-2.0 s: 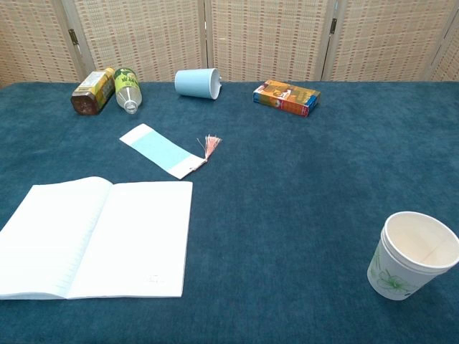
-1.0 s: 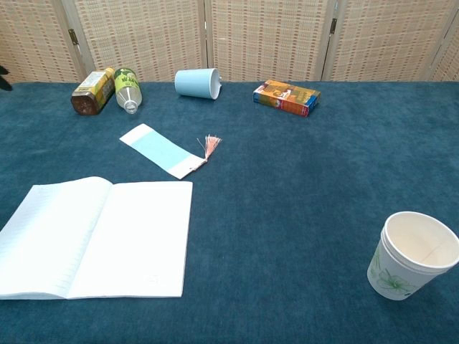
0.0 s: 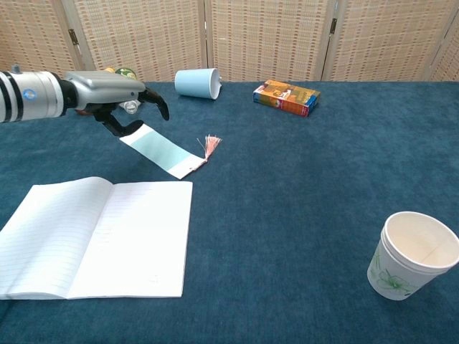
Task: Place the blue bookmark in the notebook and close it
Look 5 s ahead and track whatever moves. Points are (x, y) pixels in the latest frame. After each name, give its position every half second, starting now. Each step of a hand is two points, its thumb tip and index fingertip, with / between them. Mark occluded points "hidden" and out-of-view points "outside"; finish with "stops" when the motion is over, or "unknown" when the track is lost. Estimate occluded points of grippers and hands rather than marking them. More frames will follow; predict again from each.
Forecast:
blue bookmark with pink tassel: (163, 151) (163, 151) (163, 151) (157, 153) (149, 161) (146, 165) (144, 164) (141, 160) stops
left robot hand: (143, 123)/(167, 120) (158, 128)/(176, 127) (152, 135)/(168, 133) (140, 135)/(153, 137) (122, 142)/(130, 145) (121, 164)/(143, 145) (126, 176)/(155, 145) (123, 172)/(149, 143) (122, 175)/(146, 146) (126, 172)/(146, 149) (127, 170)/(146, 150)

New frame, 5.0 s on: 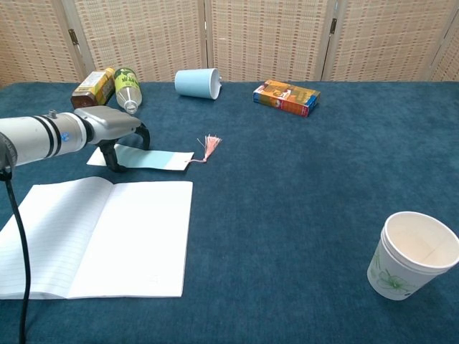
blue bookmark with pink tassel: (141, 158) (143, 157) (145, 156) (147, 155) (151, 154) (159, 141) (160, 127) (148, 191) (142, 246) (133, 238) (129, 234)
left robot hand: (127, 170)/(146, 150) (129, 169)/(149, 148) (131, 167)/(153, 143) (133, 166)/(152, 145) (136, 165)/(156, 145) (142, 152)/(164, 130) (135, 136)/(167, 111) (115, 188)/(162, 168) (107, 233)/(161, 219) (100, 227)/(150, 217) (95, 220)/(148, 208)

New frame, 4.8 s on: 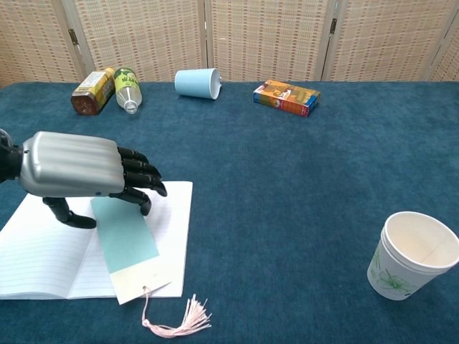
blue bookmark with pink tassel: (128, 234) (130, 233) (131, 232) (131, 232) (131, 232) (134, 227) (135, 223) (133, 222) (133, 222) (131, 223) (128, 225)
left robot hand: (96, 224)/(144, 215) (93, 215)/(151, 200) (102, 228)/(159, 214) (118, 249)/(171, 239) (123, 264)/(174, 255) (115, 273)/(164, 266) (111, 260)/(158, 251) (111, 235)/(155, 223) (107, 220)/(146, 209) (94, 230)/(134, 218) (84, 228)/(126, 216)

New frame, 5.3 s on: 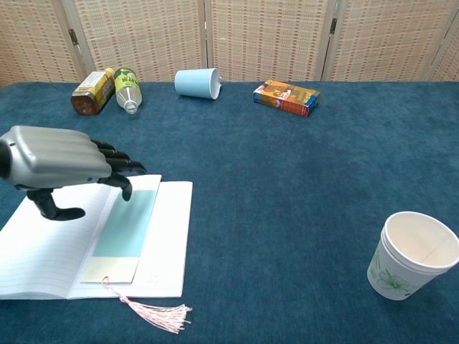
left robot hand: (85, 213)/(126, 201) (111, 178)/(143, 163) (113, 183)/(143, 170) (113, 190)/(143, 176) (110, 189)/(141, 176) (96, 173)/(129, 155) (53, 164)/(95, 126) (4, 183)/(63, 135) (0, 222)/(27, 176) (0, 247)/(14, 199) (0, 262)/(35, 215)

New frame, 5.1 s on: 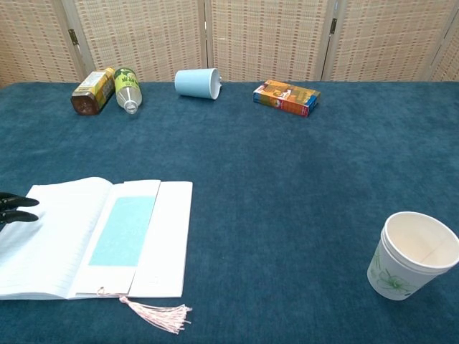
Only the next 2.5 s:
blue bookmark with pink tassel: (121, 234) (143, 227) (172, 215) (189, 206) hidden hidden
white and yellow notebook: (91, 240) (109, 234) (136, 221) (165, 203) (198, 206) (205, 206)
left robot hand: (0, 265)/(39, 219) (5, 262)/(72, 216) (38, 249)/(92, 205) (94, 211)/(135, 164) (169, 183)/(213, 126) (117, 150)/(148, 81)

